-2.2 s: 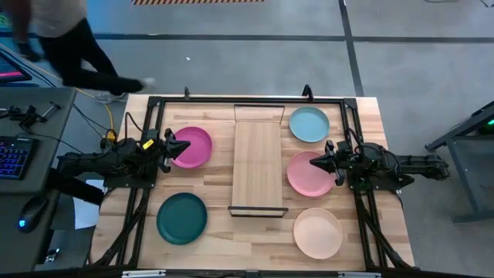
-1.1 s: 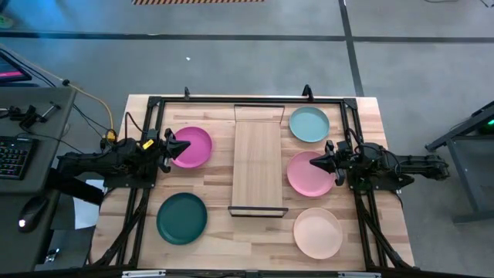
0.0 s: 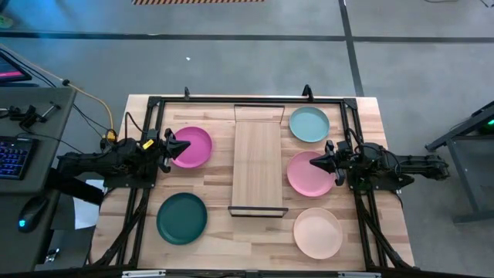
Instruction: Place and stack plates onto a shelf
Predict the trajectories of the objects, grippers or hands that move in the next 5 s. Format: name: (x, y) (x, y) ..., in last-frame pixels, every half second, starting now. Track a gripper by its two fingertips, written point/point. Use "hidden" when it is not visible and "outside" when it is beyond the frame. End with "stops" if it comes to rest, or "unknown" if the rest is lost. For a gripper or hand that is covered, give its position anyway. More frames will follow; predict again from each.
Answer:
robot's right gripper: (310, 162)/(310, 162) (311, 157)/(311, 157) (329, 118)/(329, 118) (309, 128)/(309, 128) (313, 129)/(316, 130) (321, 130)/(331, 135) (323, 134)/(328, 136) (336, 123)/(336, 123) (334, 131)/(336, 132) (329, 131)/(334, 136) (330, 133)/(333, 135)

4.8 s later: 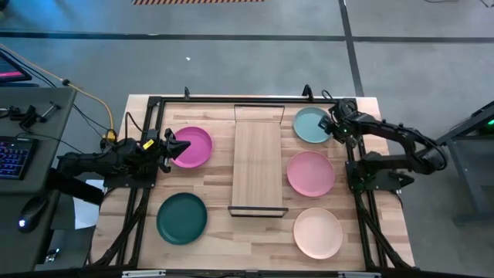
light blue plate: (313, 125) (316, 124) (321, 117) (310, 143) (280, 139) (261, 138) (257, 141) stops
robot's right gripper: (328, 133)/(333, 137) (333, 132)/(333, 132) (341, 120)/(341, 120) (334, 139)/(334, 139) (296, 140)/(296, 140) (281, 141)/(281, 141) (277, 144)/(277, 144) (276, 144)/(277, 145) (285, 138)/(293, 140) (307, 142)/(314, 140) (303, 157)/(308, 152)

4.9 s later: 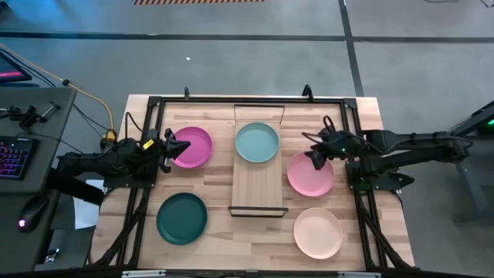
magenta plate: (191, 147) (191, 147) (191, 147) (191, 147) (191, 147) (191, 147) (189, 146) (186, 145) (191, 143) (229, 135) (245, 146)
robot's left gripper: (191, 143)/(191, 143) (185, 135)/(185, 135) (177, 126)/(176, 127) (186, 124)/(187, 131) (198, 143)/(201, 144) (190, 167)/(197, 170) (193, 162)/(200, 168) (189, 163)/(194, 169) (191, 155)/(191, 155) (217, 149)/(217, 149) (237, 170)/(237, 170)
robot's right gripper: (305, 153)/(310, 148) (298, 144)/(299, 140) (299, 136)/(301, 132) (300, 132)/(302, 129) (300, 133)/(301, 129) stops

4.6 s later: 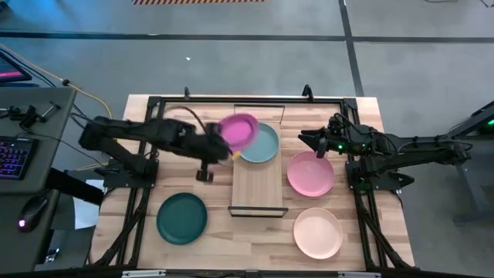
magenta plate: (236, 134) (247, 149) (257, 164) (260, 178) (258, 188) stops
robot's left gripper: (224, 155)/(224, 155) (237, 174)/(237, 174) (242, 182)/(242, 182) (237, 190)/(237, 190) (236, 194)/(235, 195) (237, 196)/(234, 198) (223, 182)/(219, 187) (225, 163)/(225, 168) (220, 156)/(219, 160) stops
robot's right gripper: (299, 136)/(302, 132) (299, 137)/(302, 134) (299, 138)/(302, 135) (300, 138)/(303, 135) (300, 136)/(303, 133) (300, 136)/(303, 133) (300, 136)/(303, 133) (300, 137)/(303, 134) (300, 137)/(303, 134) (311, 184)/(315, 183) (322, 213)/(326, 208)

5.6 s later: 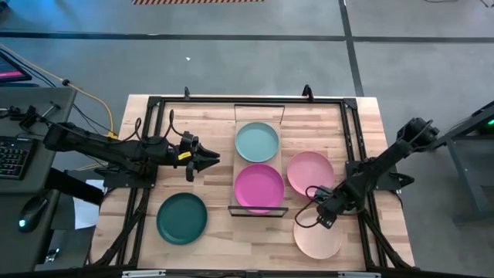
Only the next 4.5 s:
cream plate: (318, 232) (319, 230) (329, 244) (284, 163) (264, 142) (256, 139) stops
robot's left gripper: (220, 156)/(220, 160) (220, 157)/(220, 161) (220, 156)/(220, 160) (220, 155)/(220, 159) (218, 143)/(218, 148) (213, 128)/(214, 133) stops
robot's right gripper: (326, 217)/(331, 210) (332, 214)/(332, 213) (338, 223)/(338, 223) (299, 164)/(299, 164) (285, 144)/(285, 144) (274, 147)/(274, 147) (273, 147)/(274, 148) (273, 148)/(279, 150) (290, 156)/(294, 153) (296, 157)/(299, 152)

